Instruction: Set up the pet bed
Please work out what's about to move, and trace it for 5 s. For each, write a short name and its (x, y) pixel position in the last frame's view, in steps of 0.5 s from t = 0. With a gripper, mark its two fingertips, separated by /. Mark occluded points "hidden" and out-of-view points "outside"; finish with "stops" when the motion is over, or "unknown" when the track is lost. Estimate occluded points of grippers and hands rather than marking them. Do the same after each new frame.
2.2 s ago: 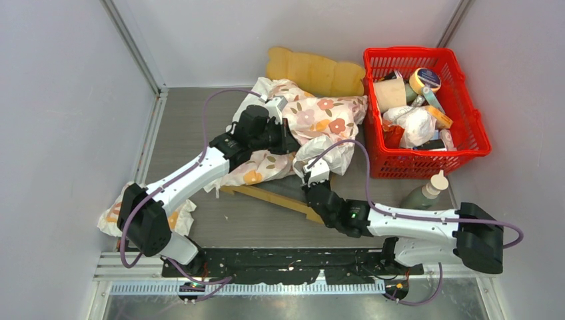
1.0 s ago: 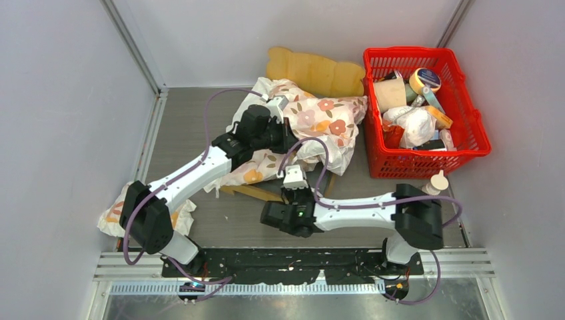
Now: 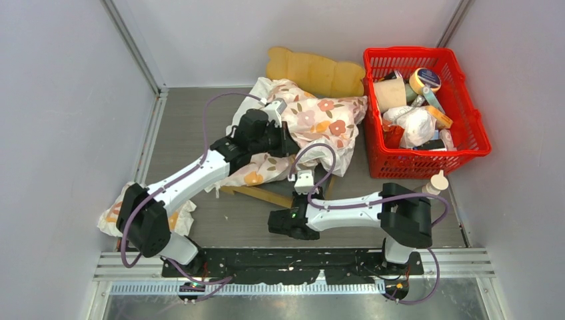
wooden pet bed frame: (295, 142) (295, 142) (295, 142) (295, 142) (295, 142) (295, 142) (295, 142) (293, 142) (286, 140) (280, 139) (272, 137)
large floral cushion with white frill: (292, 131) (293, 133) (293, 136) (294, 138) (294, 138) (294, 138) (293, 138) (290, 138) (283, 137) (276, 136) (269, 135)
robot's left gripper: (299, 148)/(300, 148) (302, 160)/(302, 160) (303, 176)/(308, 179) (291, 172)/(300, 178) (288, 182)/(295, 188) (291, 185)/(298, 190) (295, 192)/(299, 203) (307, 203)/(307, 217) (308, 208)/(307, 210) (289, 193)/(289, 194) (287, 190)/(287, 191)
robot's right gripper: (319, 187)/(322, 187) (310, 197)/(334, 193) (310, 203)/(333, 195) (324, 200)/(344, 195) (321, 210)/(338, 206) (331, 192)/(333, 192) (326, 185)/(328, 184) (321, 188)/(333, 184) (324, 190)/(344, 184) (328, 196)/(346, 190) (321, 216)/(329, 214)

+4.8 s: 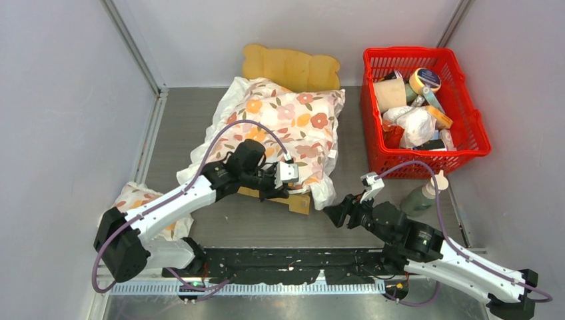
wooden pet bed frame: (276, 138) (269, 136) (265, 135) (264, 137) (262, 138) stops
large floral cushion with white frill: (272, 135) (266, 134) (262, 134) (260, 135) stops
robot's left gripper: (288, 193)/(289, 194) (286, 189)/(286, 190) (283, 187)/(283, 187) (280, 189)/(280, 190) (279, 192)/(279, 193) (277, 193)/(277, 194) (279, 189)/(279, 190) (279, 189)/(279, 190) (277, 189)/(277, 190) (275, 187)/(275, 188) (275, 181)/(275, 182)
robot's right gripper: (324, 209)/(337, 205) (320, 212)/(333, 210) (314, 212)/(321, 212) (299, 199)/(307, 195) (293, 200)/(302, 190) (289, 200)/(295, 191) (296, 196)/(296, 195) (300, 196)/(301, 195) (291, 205)/(298, 196) (285, 197)/(292, 186) (287, 184)/(287, 183)

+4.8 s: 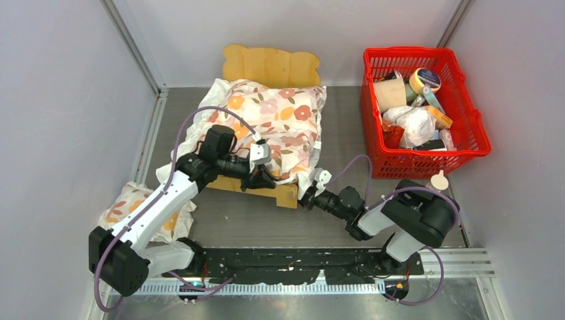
robot's left gripper: (276, 184)/(276, 185) (275, 181)/(275, 182) (275, 182)/(275, 183) (267, 182)/(270, 189) (263, 170)/(268, 177) (265, 174)/(270, 181) (260, 187)/(264, 191) (263, 196)/(268, 200) (266, 192)/(272, 196) stops
robot's right gripper: (286, 187)/(288, 184) (296, 185)/(296, 185) (303, 193)/(303, 193) (297, 208)/(297, 208) (315, 217)/(316, 216) (321, 218)/(323, 217) (295, 211)/(301, 209) (291, 203)/(292, 203) (291, 208)/(295, 206) (288, 203)/(292, 201) (284, 204)/(290, 200)

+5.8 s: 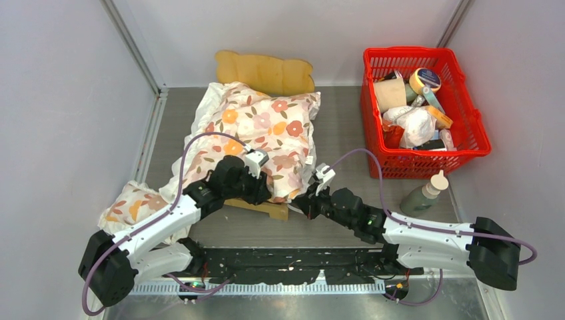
robot's left gripper: (265, 191)/(271, 195) (261, 175)/(267, 182) (272, 183)/(275, 192) (265, 196)/(268, 205) (274, 196)/(277, 204) (275, 191)/(278, 199) (263, 172)/(268, 179) (277, 197)/(278, 204) (277, 198)/(279, 205) (277, 192)/(279, 198) (277, 188)/(279, 194)
robot's right gripper: (293, 199)/(294, 198) (289, 196)/(290, 196) (289, 195)/(290, 194) (289, 192)/(289, 192) (290, 188)/(290, 188) stops

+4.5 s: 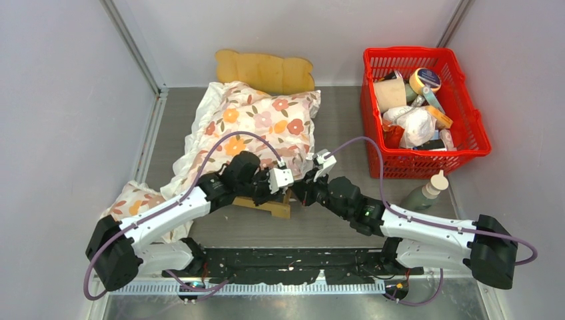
robot's left gripper: (277, 190)/(279, 196) (278, 189)/(279, 194) (279, 192)/(281, 198) (278, 196)/(278, 196) (275, 196)/(275, 196) (275, 219)/(275, 219) (272, 233)/(275, 236) (263, 192)/(268, 201) (275, 193)/(276, 201) (274, 203)/(274, 212) (275, 204)/(276, 212)
robot's right gripper: (290, 184)/(290, 184) (291, 184)/(291, 184) (292, 183)/(292, 183) (293, 183)/(293, 183) (293, 184)/(294, 184) (297, 184)/(298, 183) (297, 187)/(298, 186) (297, 189)/(303, 186) (303, 193)/(314, 188) (306, 192)/(321, 186) (308, 193)/(322, 188)

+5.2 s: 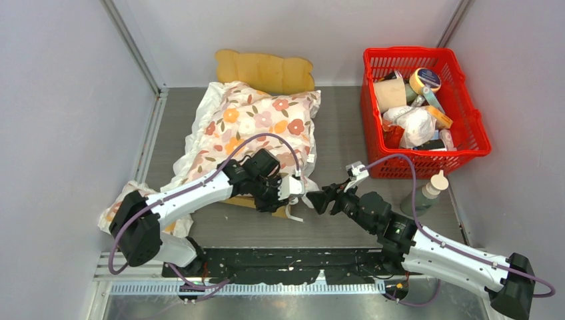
robot's left gripper: (276, 204)/(276, 212) (273, 206)/(273, 207) (265, 208)/(265, 209) (262, 207)/(262, 208) (262, 206)/(261, 208) (261, 207)/(261, 208) (262, 205)/(262, 206) (263, 206)/(263, 208) (264, 200)/(264, 202) (261, 191)/(262, 202) (271, 193)/(273, 205)
robot's right gripper: (308, 193)/(322, 187) (308, 206)/(314, 200) (296, 222)/(300, 214) (281, 218)/(285, 206) (274, 210)/(279, 198) (269, 210)/(272, 200) (282, 203)/(282, 202) (292, 210)/(292, 210) (296, 219)/(296, 218) (295, 216)/(295, 216) (296, 211)/(296, 210)

